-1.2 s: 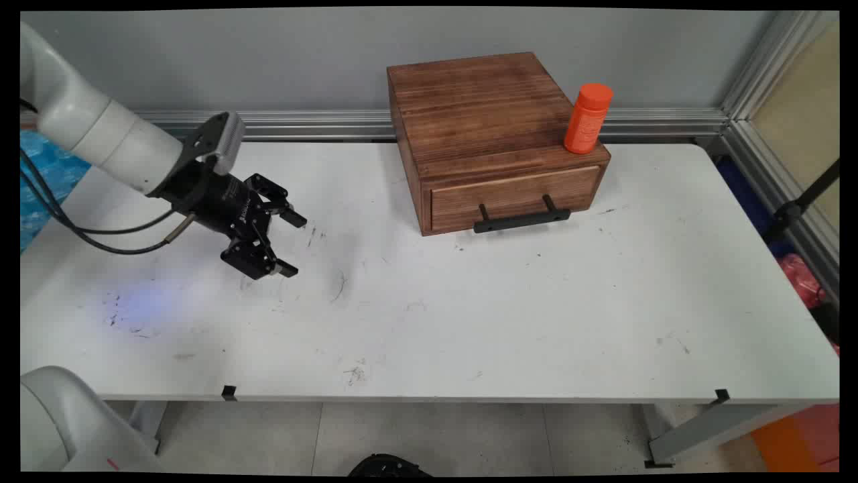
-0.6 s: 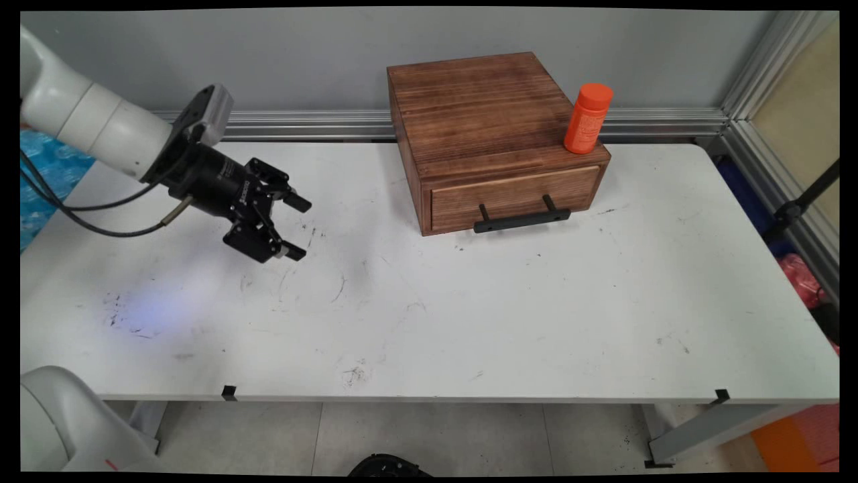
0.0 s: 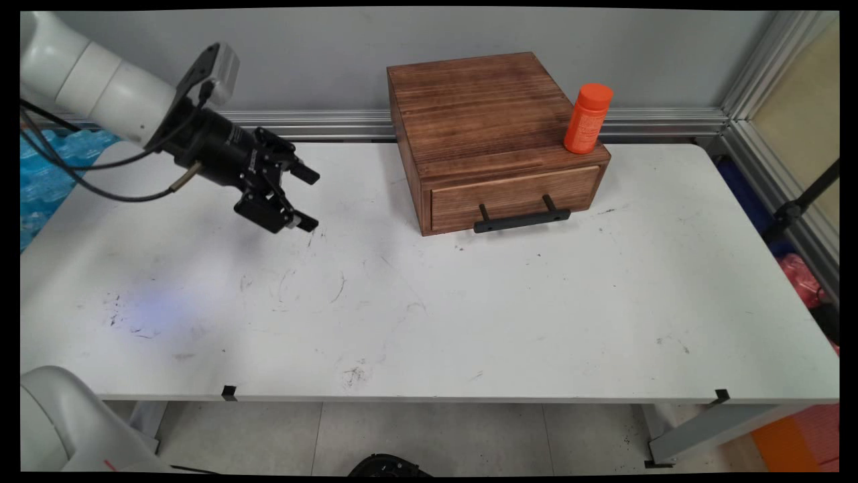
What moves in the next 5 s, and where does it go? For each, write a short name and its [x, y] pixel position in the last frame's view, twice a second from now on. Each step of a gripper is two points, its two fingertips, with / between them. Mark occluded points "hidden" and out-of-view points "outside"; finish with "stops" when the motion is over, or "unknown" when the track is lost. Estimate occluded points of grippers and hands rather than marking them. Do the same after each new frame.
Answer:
wooden drawer with black handle: [491, 152] [491, 152] [491, 152] [491, 152] [491, 152] [491, 152] [491, 152] [491, 152] [492, 154] [495, 160] [499, 169]
black two-finger gripper: [316, 178]/[315, 225] [331, 158]/[333, 205] [375, 139]/[384, 185] [422, 138]/[438, 182] [468, 144]/[491, 185] [502, 166]/[525, 205] [515, 191]/[537, 228] [527, 214]/[547, 250] [529, 221]/[547, 261] [531, 229]/[550, 272] [535, 242]/[553, 287]

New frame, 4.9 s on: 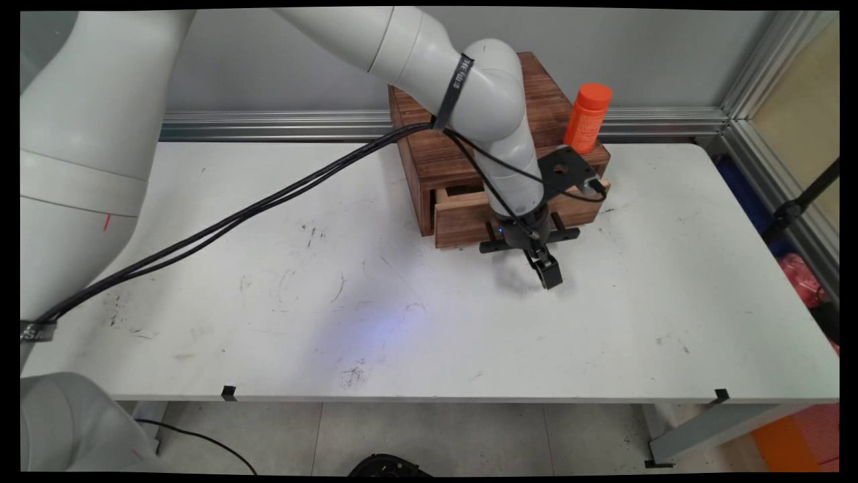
wooden drawer with black handle: [497, 166] [502, 177] [507, 187] [511, 195] [515, 204] [519, 212] [525, 221] [529, 231] [533, 240] [538, 250] [542, 258]
black two-finger gripper: [534, 237]/[552, 282] [538, 253]/[557, 302] [543, 267]/[562, 320] [549, 278]/[569, 334] [556, 289]/[577, 349] [562, 301]/[584, 364] [568, 313]/[593, 379] [575, 326]/[602, 394] [581, 340]/[609, 409] [587, 353]/[616, 425] [593, 366]/[622, 439]

